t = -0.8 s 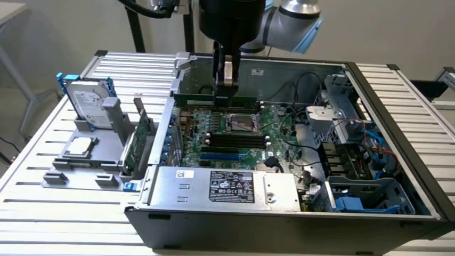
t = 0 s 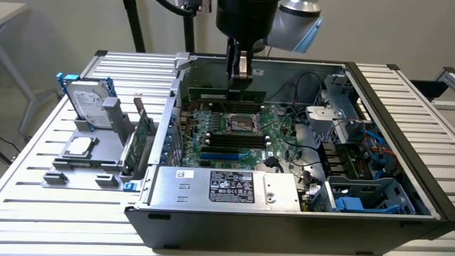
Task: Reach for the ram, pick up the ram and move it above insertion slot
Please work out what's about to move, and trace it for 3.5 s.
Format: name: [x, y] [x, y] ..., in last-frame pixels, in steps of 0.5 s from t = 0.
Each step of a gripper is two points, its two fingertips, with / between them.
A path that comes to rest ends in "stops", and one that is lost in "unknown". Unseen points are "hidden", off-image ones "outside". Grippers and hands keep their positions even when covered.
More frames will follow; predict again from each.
green RAM stick: [227, 95] [231, 94] [234, 93] [238, 92] [241, 91] [243, 93] stops
gripper: [232, 99]/[233, 100] [238, 95]/[238, 97] [242, 93]/[242, 94] [245, 91]/[245, 93] [246, 93]/[247, 94] [247, 95]/[247, 96] stops

